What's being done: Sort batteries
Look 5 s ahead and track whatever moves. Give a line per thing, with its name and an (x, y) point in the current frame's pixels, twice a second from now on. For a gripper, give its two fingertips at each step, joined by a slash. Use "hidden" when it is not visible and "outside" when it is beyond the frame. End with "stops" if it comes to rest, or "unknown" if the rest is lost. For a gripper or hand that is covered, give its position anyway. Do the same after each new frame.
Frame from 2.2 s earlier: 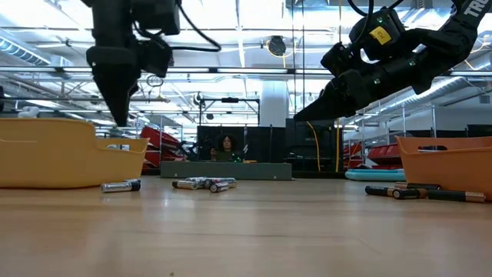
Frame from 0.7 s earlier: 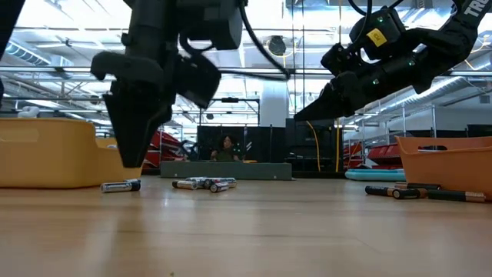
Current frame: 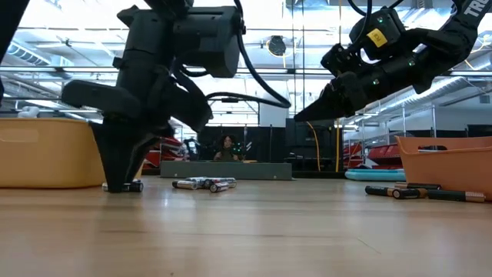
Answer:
silver and black battery: (123, 187) (151, 173) (139, 126) hidden hidden hidden hidden hidden hidden hidden hidden
silver and black battery: (197, 181) (197, 181) (197, 181) (197, 181) (197, 181) (197, 181) (197, 181) (196, 181) (190, 180) (185, 179) hidden
robot's left gripper: (124, 199)/(118, 201) (138, 189)/(137, 190) (141, 119)/(141, 119) (97, 148)/(97, 148) (96, 159)/(95, 159) (159, 127)/(160, 126) (190, 164)/(198, 161) (197, 170)/(207, 167) (186, 189)/(192, 191) (177, 178)/(177, 179) (115, 129)/(114, 130)

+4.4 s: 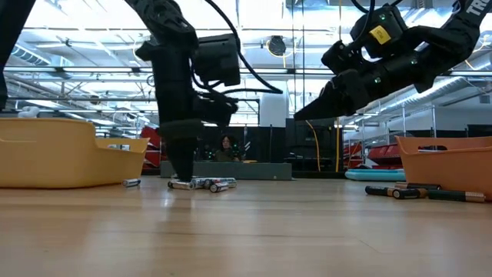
robot's left gripper: (180, 189)/(180, 190) (137, 124)/(136, 124) (74, 164)/(73, 165) (126, 115)/(127, 120) (203, 136)/(205, 139) (202, 165)/(205, 167) (200, 174)/(202, 177) (197, 177)/(198, 182) (197, 175)/(197, 180) (191, 189)/(189, 193) (196, 188)/(191, 193)
robot's right gripper: (295, 117)/(295, 118) (300, 125)/(300, 125) (299, 120)/(299, 120) (298, 119)/(298, 119) (300, 110)/(301, 111) (302, 109)/(303, 109) stops

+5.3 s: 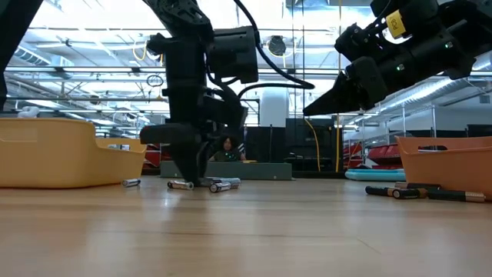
silver and black battery: (180, 185) (180, 185) (180, 185) (180, 185) (180, 185) (181, 183) (206, 177) (304, 182) (337, 184) stops
silver and black battery: (204, 182) (191, 144) hidden hidden hidden hidden hidden hidden hidden hidden hidden
robot's left gripper: (201, 189)/(196, 194) (192, 158)/(191, 159) (73, 129)/(71, 129) (110, 122)/(109, 121) (175, 158)/(167, 161) (175, 193)/(169, 196) (177, 150)/(177, 150) (163, 106)/(163, 106) (197, 96)/(198, 94) (195, 89)/(195, 86) (209, 77)/(207, 73)
robot's right gripper: (304, 112)/(304, 113) (306, 117)/(306, 117) (304, 136)/(305, 135) (301, 133)/(301, 132) (301, 137)/(301, 136) (302, 135)/(302, 134) (303, 137)/(303, 136) (296, 136)/(297, 135) (325, 151)/(325, 151) (342, 189)/(339, 186) (340, 198)/(340, 198)

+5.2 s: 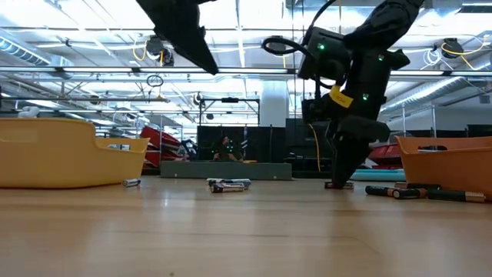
silver and black battery: (339, 185) (290, 130) (274, 107) (268, 92) (263, 80) (245, 88) (208, 97) (118, 114) (98, 120) (90, 120) (85, 119)
robot's left gripper: (217, 73)/(216, 68) (226, 84)/(222, 86) (251, 68)/(235, 83) (262, 71)/(248, 86) (262, 72)/(257, 78) (257, 85)/(254, 88) (204, 92)/(201, 93) (102, 111)/(101, 111) (96, 114)/(94, 113) (90, 114)/(88, 113) (91, 115)/(85, 114)
robot's right gripper: (335, 195)/(334, 195) (284, 129)/(284, 129) (254, 82)/(254, 83) (255, 75)/(255, 75) (256, 71)/(256, 72) (255, 73)/(253, 85) (270, 87)/(265, 101) (262, 89)/(258, 99) (264, 96)/(261, 106) (267, 95)/(262, 105) (264, 109)/(261, 118)

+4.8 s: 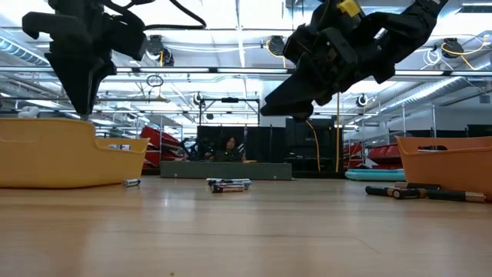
silver and black battery: (220, 181) (220, 181) (220, 181) (220, 181) (220, 181) (220, 181) (219, 181) (219, 181) (186, 154) (107, 118) hidden
robot's left gripper: (88, 115)/(84, 114) (117, 118)/(112, 116) (183, 132)/(178, 131) (207, 146)/(206, 148) (216, 157)/(211, 163) (222, 169)/(214, 176) (221, 179)/(213, 187) (215, 192)/(214, 193) (191, 156)/(190, 157) (92, 121)/(91, 121) (82, 152)/(82, 152)
robot's right gripper: (265, 103)/(261, 112) (265, 108)/(261, 117) (274, 112)/(270, 119) (284, 97)/(280, 104) (286, 99)/(282, 107) (286, 99)/(282, 106) (286, 100)/(282, 107) (286, 101)/(282, 108) (287, 102)/(283, 108) (288, 107)/(284, 113) (286, 102)/(282, 108)

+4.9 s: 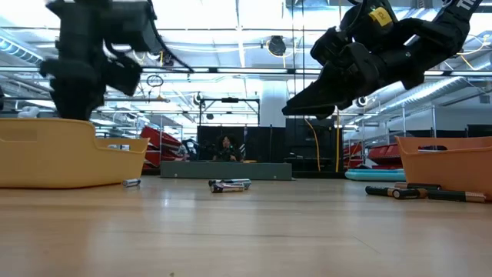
silver and black battery: (228, 188) (228, 188) (228, 188) (228, 188) (228, 188) (228, 188) (228, 188) (228, 188) (230, 187) (218, 189) (212, 189)
silver and black battery: (232, 185) (232, 185) (232, 185) (232, 185) (232, 185) (232, 185) (232, 185) (232, 185) (232, 184) (228, 184) (209, 146)
robot's left gripper: (77, 144)/(76, 144) (96, 170)/(96, 170) (96, 173)/(96, 174) (102, 157)/(102, 158) (145, 129)/(140, 126) (197, 144)/(196, 145) (227, 157)/(233, 155) (243, 166)/(251, 164) (237, 184)/(244, 186) (236, 187)/(236, 188) (243, 126)/(243, 125)
robot's right gripper: (286, 103)/(283, 110) (288, 101)/(284, 108) (289, 107)/(285, 114) (290, 107)/(286, 114) (290, 108)/(286, 115) (292, 111)/(288, 117) (297, 118)/(294, 122) (308, 111)/(306, 114) (309, 112)/(307, 116) (309, 112)/(307, 115) (314, 120)/(312, 123)

